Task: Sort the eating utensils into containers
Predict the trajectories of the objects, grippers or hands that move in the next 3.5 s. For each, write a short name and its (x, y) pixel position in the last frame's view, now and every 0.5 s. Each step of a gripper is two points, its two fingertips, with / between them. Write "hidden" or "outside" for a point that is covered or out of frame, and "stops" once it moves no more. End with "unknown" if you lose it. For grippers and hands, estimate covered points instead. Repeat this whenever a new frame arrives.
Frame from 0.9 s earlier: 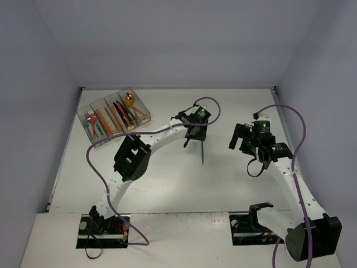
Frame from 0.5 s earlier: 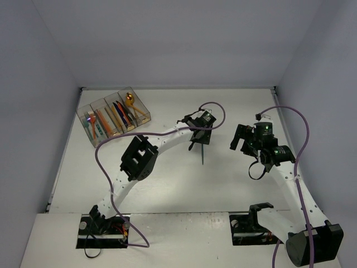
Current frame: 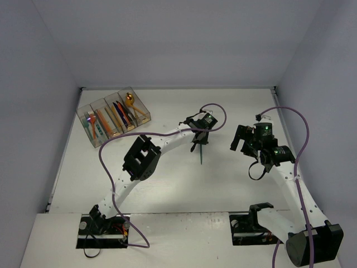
teal spoon: (201, 147) (187, 138) (147, 107) (135, 104) (135, 111) stops
robot's left gripper: (198, 142)/(202, 142) (191, 140)/(194, 140) (141, 98)/(144, 98) (133, 101)/(136, 101) (129, 98)/(137, 96) (125, 91)/(135, 90) (90, 93)/(112, 92) (68, 134)/(96, 130)
robot's right gripper: (232, 144)/(253, 151) (232, 145)/(253, 151) (232, 146)/(253, 151) (232, 145)/(253, 151) (233, 144)/(254, 149) (235, 133)/(257, 137) (253, 110)/(279, 115) (259, 111)/(286, 116)

